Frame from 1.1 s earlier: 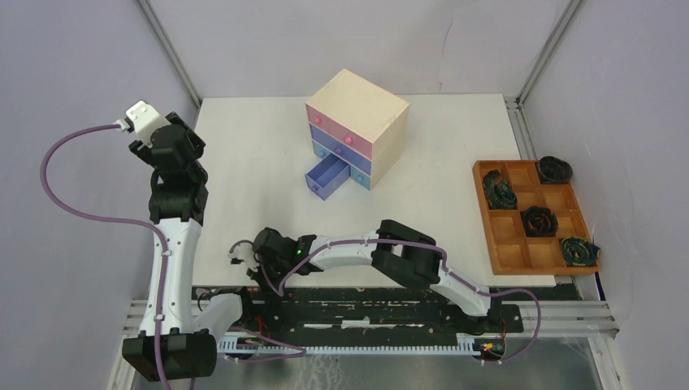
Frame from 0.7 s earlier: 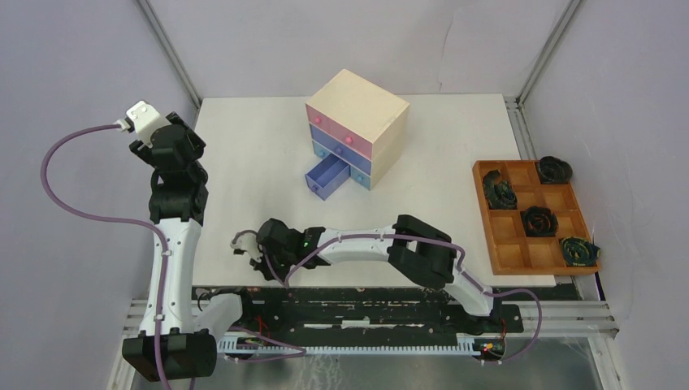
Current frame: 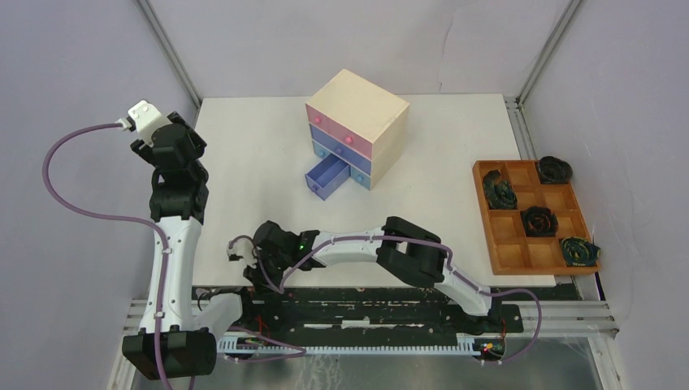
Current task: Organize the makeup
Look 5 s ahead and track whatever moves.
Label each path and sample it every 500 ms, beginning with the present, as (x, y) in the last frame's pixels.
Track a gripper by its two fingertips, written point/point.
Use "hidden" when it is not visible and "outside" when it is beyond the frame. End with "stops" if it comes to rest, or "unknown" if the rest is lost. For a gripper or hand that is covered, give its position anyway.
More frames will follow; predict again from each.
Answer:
small blue-purple drawer: (327, 177) (327, 177) (327, 177) (327, 177) (327, 177) (327, 177) (327, 177) (327, 177) (327, 177) (334, 171) (341, 165)
robot's left gripper: (161, 148)/(182, 132) (163, 147)/(184, 131) (165, 146)/(186, 131) (166, 146)/(187, 131) (171, 145)/(191, 130) (211, 136)/(229, 129) (272, 164)/(274, 164) (291, 181)/(291, 181) (301, 191)/(301, 191) (312, 192)/(312, 192) (324, 184)/(324, 184)
robot's right gripper: (255, 294)/(257, 285) (253, 296)/(254, 288) (245, 298)/(246, 289) (245, 288)/(245, 288) (265, 275)/(265, 275) (299, 195)/(300, 194) (316, 152)/(316, 152) (341, 108)/(341, 108) (347, 111)/(347, 111) stops

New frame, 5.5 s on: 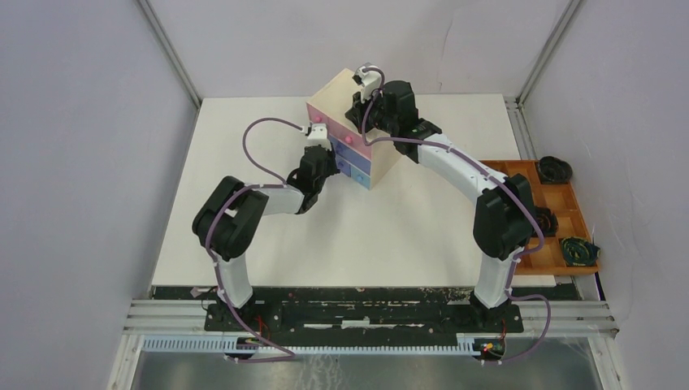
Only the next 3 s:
robot's left gripper: (335, 153)/(335, 153) (310, 155)/(326, 155) (269, 152)/(296, 150) (256, 171)/(283, 171) (255, 182)/(282, 183) (246, 187)/(272, 188) (245, 184)/(273, 185)
robot's right gripper: (346, 115)/(346, 115) (347, 116)/(348, 115) (358, 103)/(362, 101) (425, 112)/(455, 107) (431, 161)/(461, 157) (439, 177)/(469, 175) (446, 185)/(476, 184)

